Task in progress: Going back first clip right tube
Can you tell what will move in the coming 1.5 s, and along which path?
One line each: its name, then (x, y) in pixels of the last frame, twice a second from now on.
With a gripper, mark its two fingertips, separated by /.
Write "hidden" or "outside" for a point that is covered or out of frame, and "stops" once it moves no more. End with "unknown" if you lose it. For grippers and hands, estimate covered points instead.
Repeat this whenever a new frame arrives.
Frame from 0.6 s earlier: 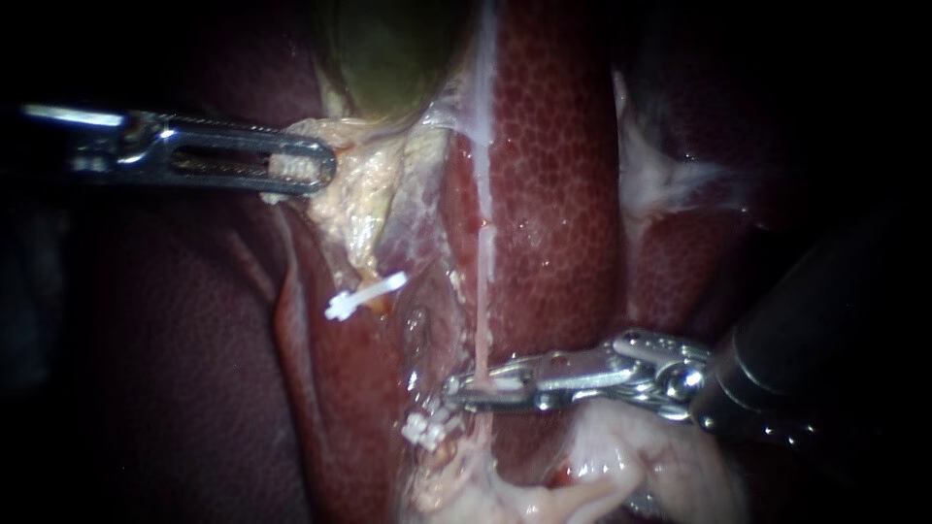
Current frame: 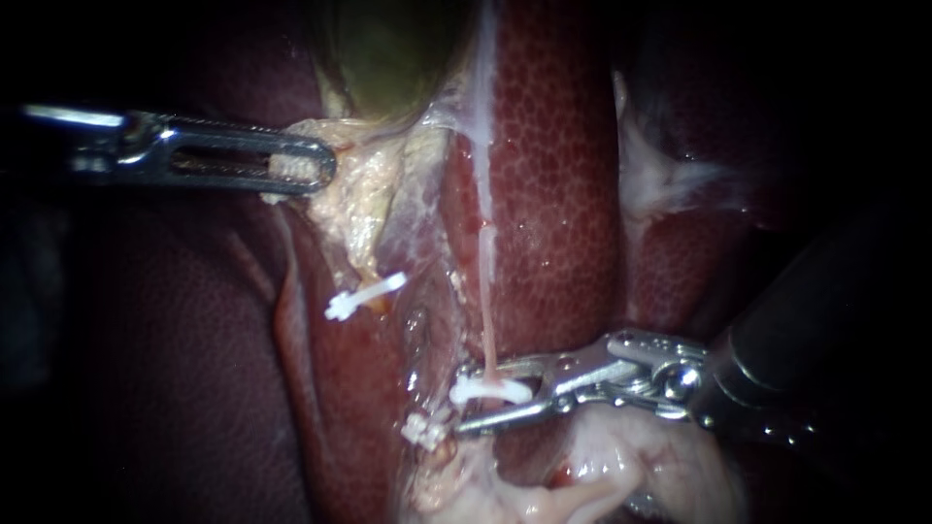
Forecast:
left gripper: (336, 166)/(331, 157) (336, 166)/(331, 157) (344, 170)/(338, 161) (382, 189)/(374, 179)
right gripper: (463, 367)/(456, 429) (524, 308)/(521, 382) (575, 258)/(576, 344) (585, 247)/(588, 341)

